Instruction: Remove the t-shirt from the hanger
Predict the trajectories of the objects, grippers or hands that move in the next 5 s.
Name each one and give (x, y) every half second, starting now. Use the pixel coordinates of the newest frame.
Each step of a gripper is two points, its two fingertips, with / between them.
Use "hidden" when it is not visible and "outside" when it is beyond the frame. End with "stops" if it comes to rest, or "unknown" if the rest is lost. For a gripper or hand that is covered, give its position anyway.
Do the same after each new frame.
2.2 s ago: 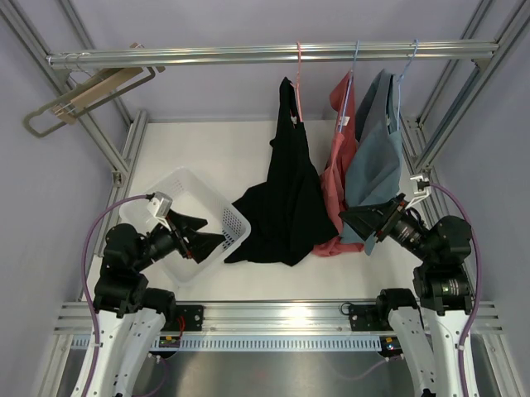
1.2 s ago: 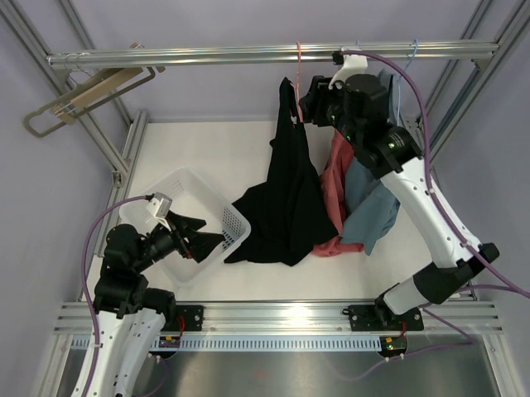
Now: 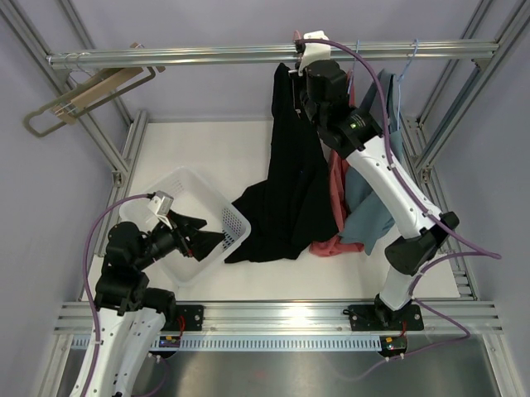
black t-shirt: (287, 189) (284, 194) (283, 193) (288, 181) (291, 177) (284, 182) (276, 190) (268, 199) (265, 211) (265, 216) (265, 217)
pink wire hanger: (299, 101) (305, 137) (302, 159) (305, 152) (308, 150) (299, 124) (308, 121) (343, 163) (373, 190) (383, 200) (377, 204)
robot's left gripper: (207, 221)/(224, 234) (208, 222)/(225, 232) (231, 200)/(247, 220) (294, 214)/(320, 238) (324, 221)/(327, 223) (308, 253)/(308, 253) (302, 268)/(302, 268) (277, 208)/(278, 208) (263, 176)/(271, 177) (259, 192)/(286, 197) (271, 205)/(272, 205)
robot's right gripper: (301, 84)/(301, 84) (313, 111)/(313, 111) (300, 135)/(300, 135) (309, 107)/(309, 107) (311, 115)/(311, 115) (301, 106)/(301, 106) (290, 77)/(290, 77) (353, 146)/(353, 146) (381, 165)/(381, 165) (397, 178)/(397, 178) (384, 180)/(384, 180)

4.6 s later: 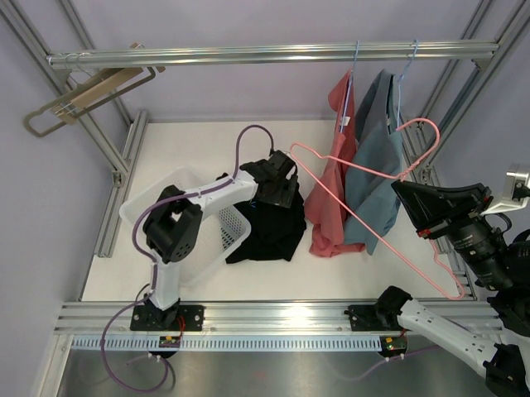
black t-shirt: (265, 217) (265, 217) (251, 143) (191, 152) (185, 158) (189, 180) (191, 214) (193, 222) stops
pink wire hanger: (384, 203) (374, 205) (379, 206) (367, 202) (351, 199) (335, 195) (303, 168) (268, 120) (242, 99) (231, 102) (230, 107)
robot's left gripper: (258, 197)/(284, 203) (271, 204)/(272, 204) (252, 106)/(254, 107) (140, 57)/(142, 57) (143, 72)/(145, 71) (141, 121)/(142, 120) (177, 188)/(179, 188) (165, 196)/(196, 189) (173, 203)/(201, 203) (183, 204)/(209, 210) (184, 205)/(210, 210)
robot's right gripper: (393, 179)/(393, 179) (384, 181)/(384, 181) (392, 182)/(392, 182) (371, 177)/(371, 177) (357, 175)/(357, 175) (334, 172)/(334, 172) (293, 145)/(293, 145) (259, 101)/(259, 101) (231, 77)/(231, 77) (221, 83)/(221, 83) (220, 110)/(237, 107)

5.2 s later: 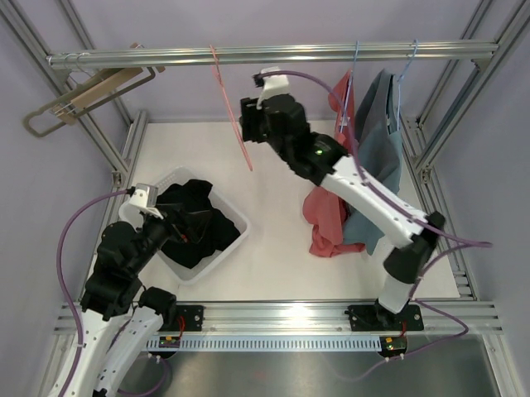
red t-shirt: (335, 178) (335, 178) (335, 177) (336, 175) (331, 178) (312, 184) (309, 183) (305, 178) (306, 174) (303, 189) (298, 188)
pink wire hanger: (231, 108) (222, 111) stops
blue wire hanger: (347, 108) (347, 108) (347, 107) (346, 113) (336, 143) (304, 163) (298, 162) (283, 122) (340, 157) (354, 196) (371, 213)
robot's left gripper: (185, 205)/(210, 211) (198, 200)/(221, 206) (228, 216)/(248, 229) (245, 223)/(268, 238) (268, 228)/(290, 247) (297, 227)/(320, 248) (317, 238)/(317, 238) (312, 269)/(313, 269) (289, 231)/(289, 231) (286, 154)/(314, 170) (292, 152)/(292, 153)
robot's right gripper: (242, 120)/(261, 115) (335, 92)/(355, 94) (343, 105)/(347, 105) (345, 98)/(345, 98) (329, 138)/(329, 138) (295, 142)/(295, 142) (294, 142)/(294, 142) (275, 107)/(275, 107) (337, 148)/(337, 148) (350, 195)/(350, 195) (375, 212)/(375, 212)

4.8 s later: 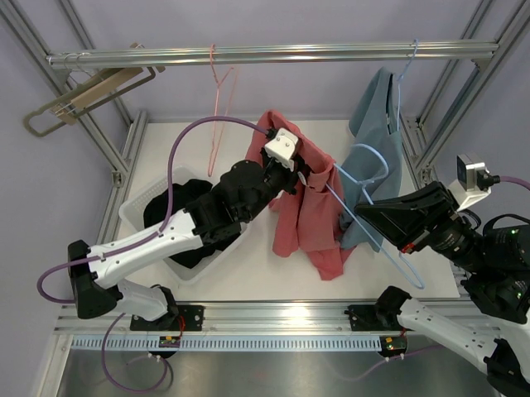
red t-shirt: (304, 193) (263, 178) (164, 153) (181, 211) (186, 223) (189, 226) stops
blue wire hanger: (358, 208) (375, 211) (370, 197) (352, 196) (342, 198) (331, 193) (310, 165) (286, 119) (269, 106) stops
robot's left gripper: (305, 155)/(305, 156) (263, 118)/(263, 119) (119, 49)/(120, 49) (160, 140)/(161, 140) (174, 180)/(174, 180) (174, 216)/(174, 216) (155, 224)/(178, 208) (164, 209)/(190, 206) (195, 213)/(213, 229) (206, 209)/(222, 225) (248, 225)/(261, 247)
robot's right gripper: (355, 204)/(355, 204) (394, 214)/(394, 214) (376, 196)/(376, 196) (348, 192)/(348, 192) (337, 193)/(337, 193) (327, 190)/(327, 190) (303, 166)/(303, 166) (280, 101)/(280, 101) (265, 100)/(265, 100) (270, 117)/(287, 119) (384, 105)/(387, 106)

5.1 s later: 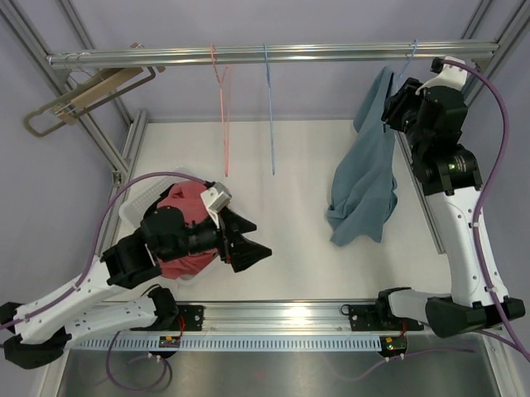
blue-grey t-shirt: (364, 165) (364, 168) (360, 166) (348, 180) (337, 186) (336, 184) (331, 189) (322, 193) (317, 212) (321, 216) (207, 198)
blue wire hanger: (394, 106) (393, 106) (386, 120) (361, 153) (343, 171) (346, 166) (345, 151) (360, 170) (374, 214) (411, 237) (406, 235)
robot's left gripper: (256, 227)/(271, 250) (264, 224)/(286, 245) (264, 223)/(288, 243) (283, 227)/(305, 249) (325, 233)/(348, 256) (350, 244)/(350, 244) (331, 271)/(331, 271) (301, 263)/(301, 263) (306, 198)/(331, 217) (327, 195)/(327, 196) (170, 139)/(170, 139)
robot's right gripper: (389, 101)/(400, 104) (390, 100)/(390, 100) (391, 95)/(391, 95) (344, 156)/(344, 156) (333, 162)/(333, 162) (342, 154)/(342, 154) (338, 136)/(338, 136) (366, 165)/(366, 165) (378, 219)/(378, 219) (415, 237)/(415, 237) (424, 238)/(424, 238)

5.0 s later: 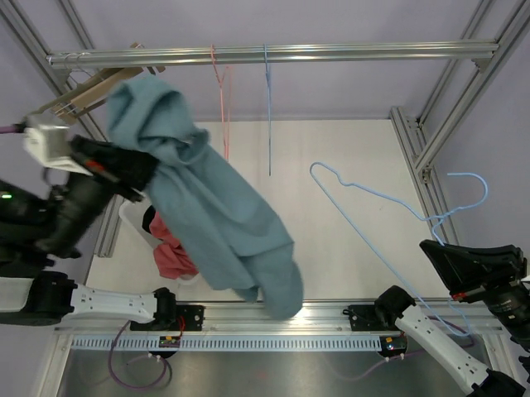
blue-grey t-shirt: (207, 198) (123, 157) (135, 159) (173, 194) (181, 217) (183, 226) stops
blue wire hanger: (406, 235) (371, 217) (360, 211) (355, 210) (346, 206) (334, 174) (322, 129) (312, 99) (308, 104) (319, 105) (321, 105)
robot's left gripper: (169, 139)/(170, 139) (114, 109)/(114, 109) (93, 93)/(94, 93) (154, 124)/(154, 124) (154, 180)/(154, 180) (170, 239)/(192, 227) (162, 222)/(187, 216) (157, 225)/(183, 222) (162, 215)/(187, 220) (162, 212)/(188, 220) (155, 205)/(184, 211)
robot's right gripper: (424, 238)/(424, 238) (381, 215)/(381, 215) (368, 206)/(368, 206) (361, 205)/(361, 205) (349, 202)/(349, 202) (331, 174)/(331, 174) (322, 118)/(322, 118) (306, 85)/(306, 85) (303, 97)/(303, 97) (306, 106)/(331, 105) (357, 155)/(387, 155)

